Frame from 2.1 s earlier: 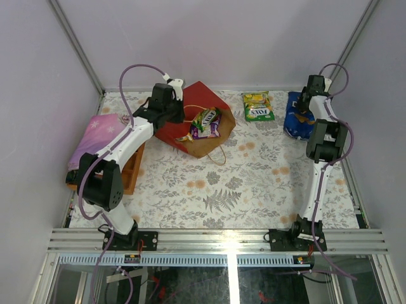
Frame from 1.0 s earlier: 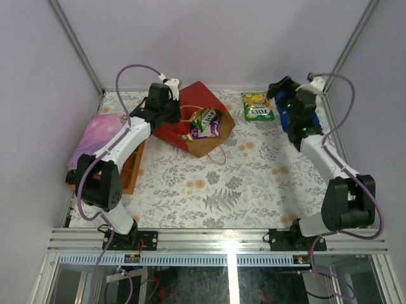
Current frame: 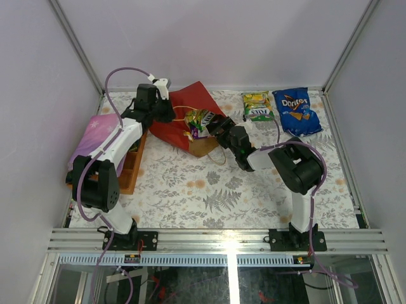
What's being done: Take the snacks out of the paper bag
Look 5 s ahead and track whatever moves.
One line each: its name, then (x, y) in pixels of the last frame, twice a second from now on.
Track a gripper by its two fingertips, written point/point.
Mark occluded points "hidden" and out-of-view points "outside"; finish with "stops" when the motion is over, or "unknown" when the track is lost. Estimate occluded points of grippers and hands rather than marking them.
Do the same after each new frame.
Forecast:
purple Fox's candy packet: (204, 129) (205, 129) (205, 129) (212, 135) (221, 143) (231, 152) (294, 151) (322, 158) (316, 160) (312, 158) (310, 159)
green Fox's candy packet: (200, 120) (199, 121) (199, 122) (200, 125) (202, 128) (204, 132) stops
robot's right gripper: (208, 125)/(216, 134) (212, 126)/(221, 135) (214, 132)/(222, 140) (214, 131)/(220, 137) (217, 138)/(217, 138) (235, 149)/(235, 149) (303, 141)/(303, 141) (322, 156)/(322, 156) (311, 152)/(311, 152) (296, 141)/(311, 152) (254, 140)/(275, 147)

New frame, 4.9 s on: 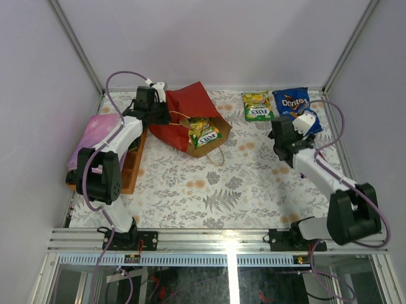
green Fox's candy packet: (204, 132) (204, 132) (203, 132) (203, 135) (203, 141) (205, 147) (243, 138) (264, 135) (260, 146) (261, 142) (261, 137)
robot's right gripper: (279, 134)/(297, 146) (206, 148)/(222, 150) (203, 137)/(213, 145) (206, 135)/(211, 143) (205, 137)/(206, 138) (210, 150)/(210, 150) (253, 134)/(253, 134) (265, 135)/(265, 135) (264, 154)/(264, 154) (259, 144)/(259, 144) (262, 140)/(266, 146)

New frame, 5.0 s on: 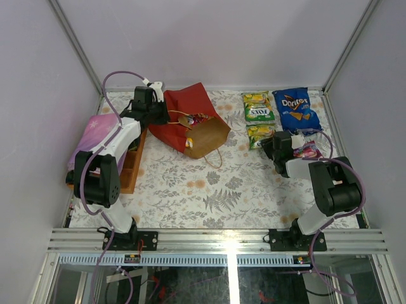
small yellow snack bar: (187, 143) (186, 143) (184, 143) (184, 143) (184, 143) (185, 143) (191, 141) (198, 148) (180, 178) (178, 184) (185, 179)
robot's left gripper: (168, 118)/(170, 118) (170, 116)/(172, 116) (181, 102)/(184, 103) (193, 101)/(197, 103) (194, 104)/(199, 105) (194, 104)/(198, 105) (192, 104)/(196, 105) (190, 103)/(195, 105) (189, 104)/(193, 105) stops
robot's right gripper: (263, 140)/(266, 146) (246, 126)/(261, 137) (208, 131)/(224, 135) (188, 139)/(203, 142) (186, 147)/(195, 149) (189, 147)/(191, 147) (197, 148)/(197, 148) (203, 159)/(203, 159) (180, 186)/(185, 181) (182, 174)/(182, 174) (179, 186)/(179, 186)

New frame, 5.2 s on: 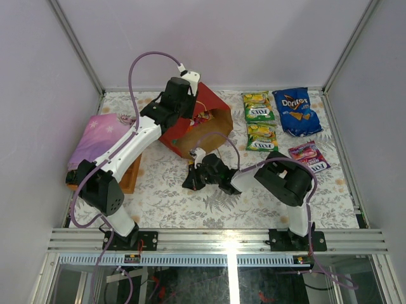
small yellow snack bar: (191, 174) (191, 174) (190, 174) (192, 174) (192, 174) (191, 179) (190, 180) (191, 177) (192, 174) (191, 174) (180, 176)
robot's right gripper: (182, 186)/(182, 186) (177, 166)/(177, 166) (188, 168)/(188, 168) (188, 169)/(188, 169) (187, 168)/(187, 168) (190, 179)/(190, 179) (181, 173)/(181, 173) (184, 189)/(184, 189) (176, 173)/(183, 168) (190, 171)/(202, 165) (181, 179)/(189, 176)

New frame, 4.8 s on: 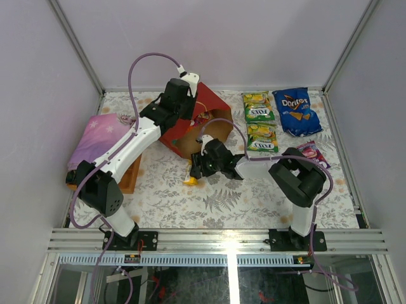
small yellow snack bar: (191, 173) (167, 176) (154, 174) stops
teal Fox's candy packet: (178, 130) (177, 130) (176, 130) (176, 130) (176, 130) (176, 130) (177, 128) (182, 131) (191, 141) (224, 165) (243, 177)
robot's left gripper: (185, 108)/(191, 110) (184, 108)/(190, 109) (183, 107)/(189, 109) (180, 107)/(186, 109) stops
robot's right gripper: (190, 175)/(200, 171) (165, 179)/(172, 179) (147, 186)/(160, 184) (189, 164)/(203, 161) (189, 134)/(198, 142) (181, 120)/(189, 128) (178, 120)/(185, 125) (181, 132)/(181, 132) (192, 136)/(192, 136) (233, 165)/(233, 165) (256, 181)/(257, 181)

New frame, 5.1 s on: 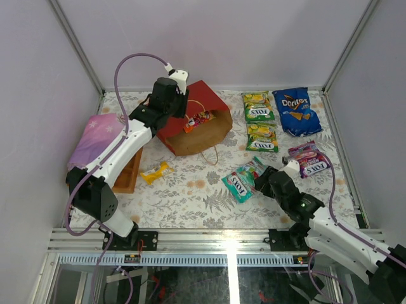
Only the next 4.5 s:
teal Fox's candy packet: (246, 179) (246, 180) (249, 179) (256, 176) (259, 174) stops
robot's right gripper: (254, 180)/(265, 184) (247, 163)/(268, 167) (229, 182)/(249, 177) (235, 170)/(255, 171) (236, 163)/(257, 165) (202, 137)/(215, 142) (194, 130)/(202, 137) (197, 120)/(201, 127) (197, 122)/(197, 122) (201, 127)/(201, 127)

